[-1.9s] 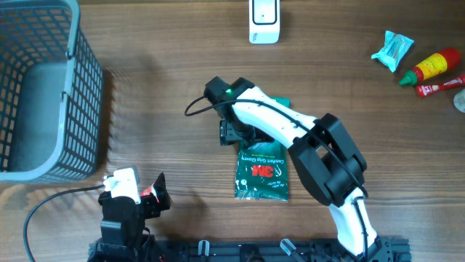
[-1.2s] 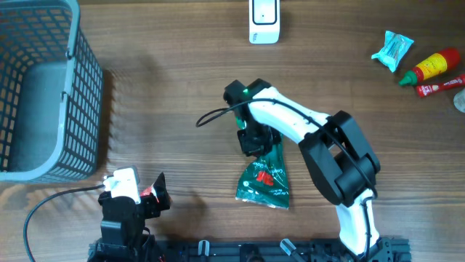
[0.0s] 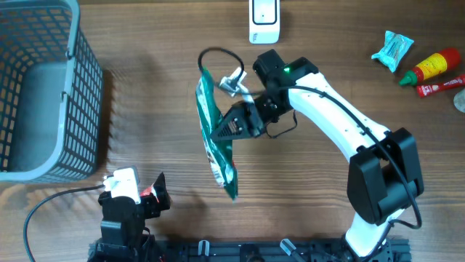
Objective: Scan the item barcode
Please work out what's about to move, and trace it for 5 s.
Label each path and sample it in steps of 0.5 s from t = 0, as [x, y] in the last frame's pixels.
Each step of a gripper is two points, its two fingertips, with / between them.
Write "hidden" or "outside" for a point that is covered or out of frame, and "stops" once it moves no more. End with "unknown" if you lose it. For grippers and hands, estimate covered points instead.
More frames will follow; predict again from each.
green 3M gloves pack: [216, 133] [201, 135] [198, 130] [189, 117] [193, 117] [263, 87] [275, 48] [280, 36] [315, 50] [395, 81] [412, 107]
robot's right gripper: [212, 138]/[212, 138] [201, 148]/[200, 147] [200, 147]/[199, 146] [188, 132]/[187, 131] [192, 134]/[192, 132] [267, 92]/[267, 92] [275, 43]/[276, 42] [278, 35]/[279, 35] [315, 45]/[316, 45] [396, 78]/[401, 78] [356, 44]/[390, 51]

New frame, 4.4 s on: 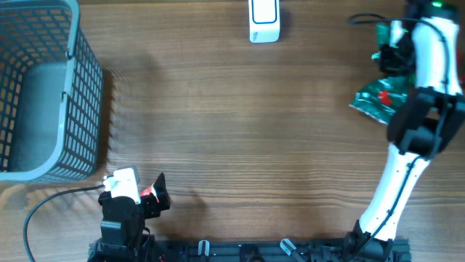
green 3M gloves pack: [390, 74] [412, 107] stops
small red and white packet: [152, 199] [152, 199] [152, 199] [152, 199] [152, 199] [152, 199] [152, 199] [152, 199] [152, 199] [152, 199] [155, 186]
robot's left gripper: [123, 182]/[160, 176] [123, 182]/[160, 176] [123, 182]/[160, 176] [120, 183]/[158, 177] [108, 186]/[147, 178] [98, 152]/[140, 142] [106, 129]/[153, 142] [132, 162]/[167, 146] [147, 197]/[171, 169] [154, 208]/[171, 176] [158, 203]/[159, 203]
robot's right gripper: [388, 76]/[389, 76] [368, 58]/[402, 66] [360, 48]/[404, 43] [333, 101]/[366, 104] [312, 131]/[338, 142] [304, 142]/[327, 154] [303, 140]/[326, 154] [303, 139]/[326, 153] [305, 139]/[329, 153] stops

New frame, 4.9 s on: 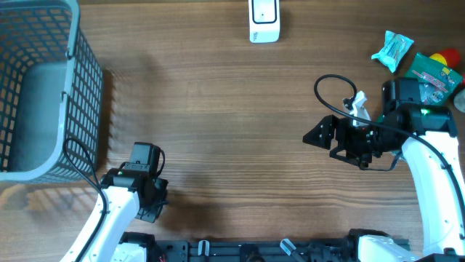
small red and white packet: [150, 199] [173, 137] [221, 136] [235, 131] [236, 129] [236, 129] [237, 130] [229, 122] [218, 116] [213, 134] [212, 132]
robot's left gripper: [157, 206]/[160, 200] [178, 140]/[178, 140] [237, 136]/[238, 135] [231, 119]/[258, 104] [168, 103]/[202, 85] [135, 103]/[168, 78] [99, 113]/[129, 82] [90, 100]/[124, 70] [24, 72]/[61, 37] [22, 69]/[99, 57] outside/[83, 179]
robot's right gripper: [305, 139]/[330, 153] [306, 139]/[330, 153] [306, 136]/[331, 151] [307, 127]/[331, 143] [285, 95]/[306, 116] [234, 120]/[251, 136] [233, 129]/[244, 140] [239, 134]/[239, 134] [223, 122]/[223, 122] [217, 135]/[217, 134] [217, 134]/[217, 133]

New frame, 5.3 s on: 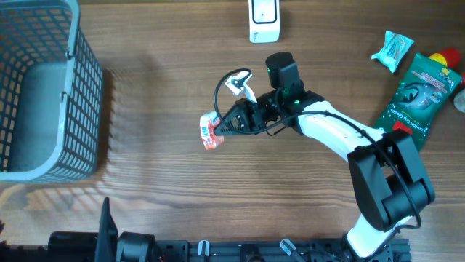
small red and white packet: [211, 130] [190, 143] [185, 135] [185, 135] [185, 135] [184, 137] [178, 144] [203, 137] [219, 143] [233, 132] [254, 81]
robot's left gripper: outside/[97, 193] outside/[99, 236] [9, 233]/[109, 232] [14, 228]/[111, 228] [16, 225]/[113, 226] [17, 225]/[113, 226] [14, 228]/[111, 228] [61, 177]/[137, 190] [101, 135]/[142, 132] [124, 146]/[159, 139] [127, 152]/[161, 144]
robot's right gripper: [216, 132]/[216, 131] [215, 130]/[215, 130] [195, 137]/[196, 130] [203, 117]/[218, 112] [187, 130]/[201, 124] [182, 132]/[189, 129] [179, 141]/[180, 141] [210, 126]/[210, 126] [228, 133]/[228, 133] [231, 136]/[231, 136] [262, 83]/[263, 82]

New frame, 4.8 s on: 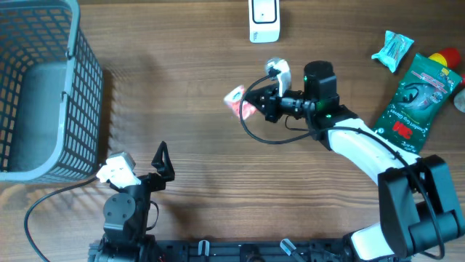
small red and white packet: [240, 103] [280, 38] hidden hidden hidden [397, 71] stops
light teal packet: [393, 50] [393, 50] [393, 50] [393, 50] [402, 46] stops
robot's right gripper: [248, 94]/[248, 94] [284, 23]/[285, 23] [272, 1]/[273, 0] [310, 3]/[311, 3] [400, 64]/[403, 64] [370, 14]/[413, 19] [441, 26]/outside [463, 208]/outside [456, 204]/outside [436, 162]/outside [380, 122]/[406, 131]

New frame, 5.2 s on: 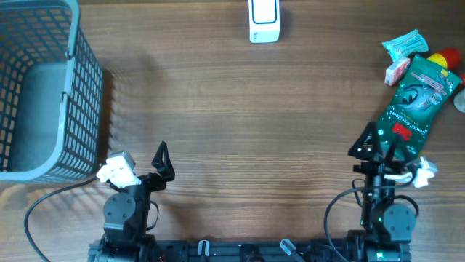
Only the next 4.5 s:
robot's left gripper: [127, 152]/[161, 144] [127, 152]/[161, 144] [127, 152]/[161, 144] [127, 152]/[161, 144] [127, 152]/[161, 144] [123, 144]/[161, 140] [125, 139]/[165, 142] stops
robot's right gripper: [370, 124]/[396, 135] [352, 129]/[387, 136] [343, 132]/[382, 134] stops

